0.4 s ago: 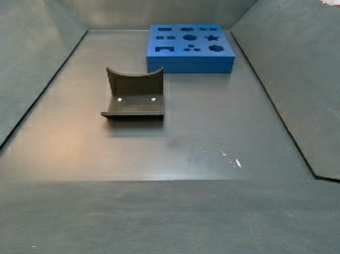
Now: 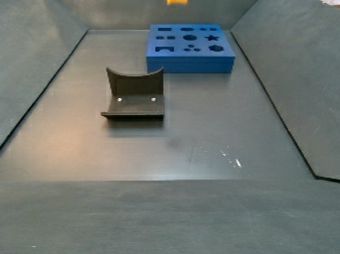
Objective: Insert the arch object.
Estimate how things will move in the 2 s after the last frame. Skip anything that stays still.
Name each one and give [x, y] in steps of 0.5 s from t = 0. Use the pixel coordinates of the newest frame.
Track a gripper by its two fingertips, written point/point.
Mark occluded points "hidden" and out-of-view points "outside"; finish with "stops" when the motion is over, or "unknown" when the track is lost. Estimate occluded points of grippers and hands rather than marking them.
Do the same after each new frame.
orange arch peg: [177, 1] [171, 12] [169, 23] [166, 33] [162, 43]
robot gripper: outside [159, 7]/[182, 6] [157, 20]/[181, 19] [154, 30]/[177, 29] [151, 39]/[173, 38]

